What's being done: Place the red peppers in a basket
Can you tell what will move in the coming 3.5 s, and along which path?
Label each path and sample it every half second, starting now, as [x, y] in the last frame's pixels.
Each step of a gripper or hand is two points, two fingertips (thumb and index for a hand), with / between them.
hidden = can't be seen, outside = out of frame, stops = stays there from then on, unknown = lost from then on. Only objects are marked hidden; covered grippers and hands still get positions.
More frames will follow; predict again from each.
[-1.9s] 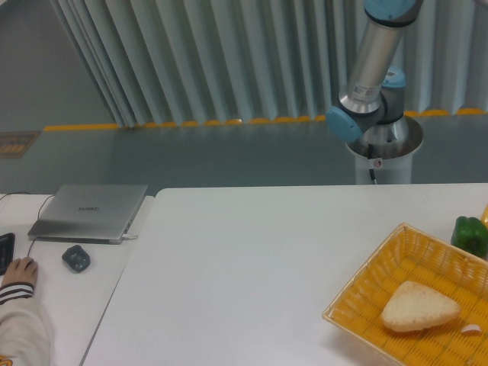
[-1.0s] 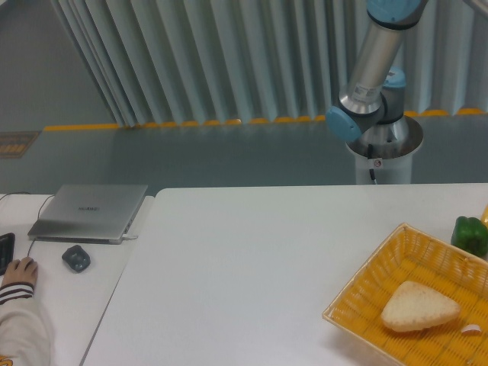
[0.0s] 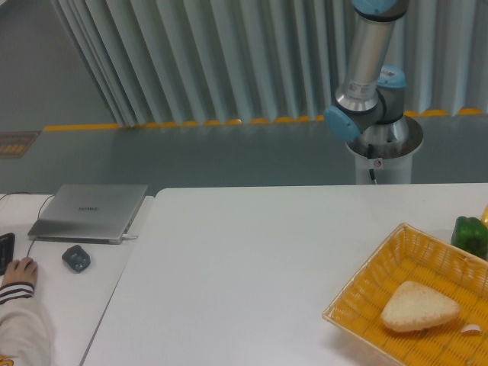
red bell pepper: hidden hidden [459, 272] [423, 289] [386, 300] [371, 302] stops
human hand: [8, 266]/[17, 260] [9, 266]/[18, 259] [9, 266]/[19, 258] [9, 266]/[19, 259] [8, 266]/[18, 260] [2, 278]/[11, 274] [0, 313]/[0, 307] outside
gripper: outside outside [455, 285]/[446, 279] [449, 296]/[439, 291] [407, 305]/[370, 284] [432, 288]/[389, 269] outside/[454, 233] outside

